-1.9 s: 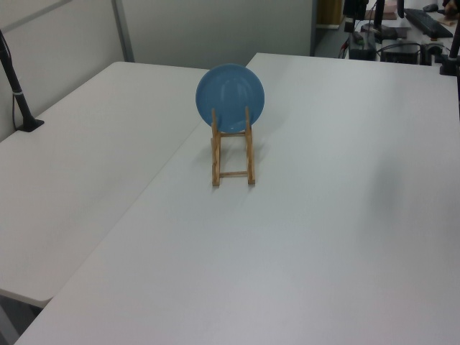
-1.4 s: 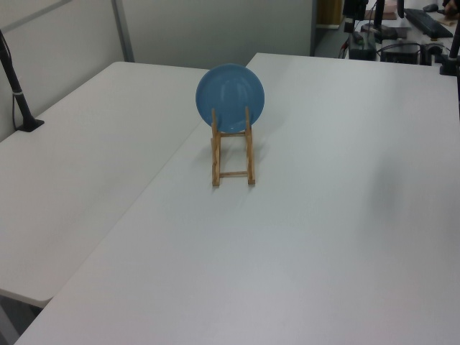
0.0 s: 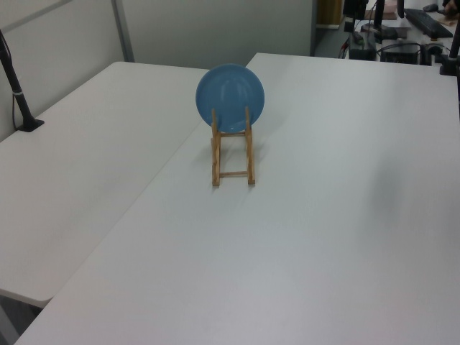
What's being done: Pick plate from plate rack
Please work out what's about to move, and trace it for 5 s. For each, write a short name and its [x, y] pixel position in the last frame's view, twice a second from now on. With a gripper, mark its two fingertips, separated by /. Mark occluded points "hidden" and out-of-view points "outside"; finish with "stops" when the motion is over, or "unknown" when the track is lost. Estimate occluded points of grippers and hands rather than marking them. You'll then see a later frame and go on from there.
gripper: [359, 20]/[349, 31] [360, 19]/[349, 31] [360, 19]/[349, 31] [360, 21]/[353, 33] [355, 24]/[361, 38] [343, 25]/[350, 41] [310, 29]/[312, 47] [276, 38]/[268, 48] [259, 46]/[248, 55] [251, 61]/[241, 70] [247, 68]/[238, 77]

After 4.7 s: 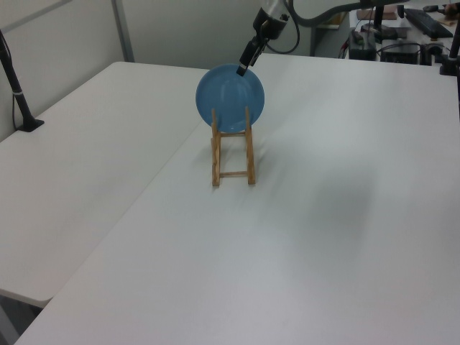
blue plate: [230, 98] [230, 99] [225, 98] [221, 89] [236, 70] [288, 57] [327, 58] [354, 73] [359, 101] [353, 115] [348, 128]
wooden plate rack: [232, 139] [232, 139] [226, 143] stops
gripper: [250, 64]/[240, 74] [247, 71]/[239, 80] [241, 79]/[240, 80] [240, 71]/[239, 72] [254, 50]/[253, 51] [297, 32]/[297, 32] [335, 32]/[335, 33] [364, 50]/[364, 50] [363, 81]/[364, 81] [360, 96]/[360, 97] [355, 107]/[355, 107]

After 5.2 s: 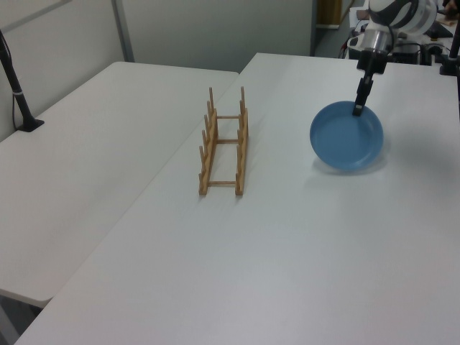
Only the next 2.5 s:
blue plate: [346, 136] [344, 140] [347, 144] [347, 152] stops
gripper: [356, 117]/[356, 117] [354, 126]/[354, 126] [356, 131]/[356, 131] [358, 133]/[357, 134] [358, 92]/[356, 91] [362, 47]/[351, 49]

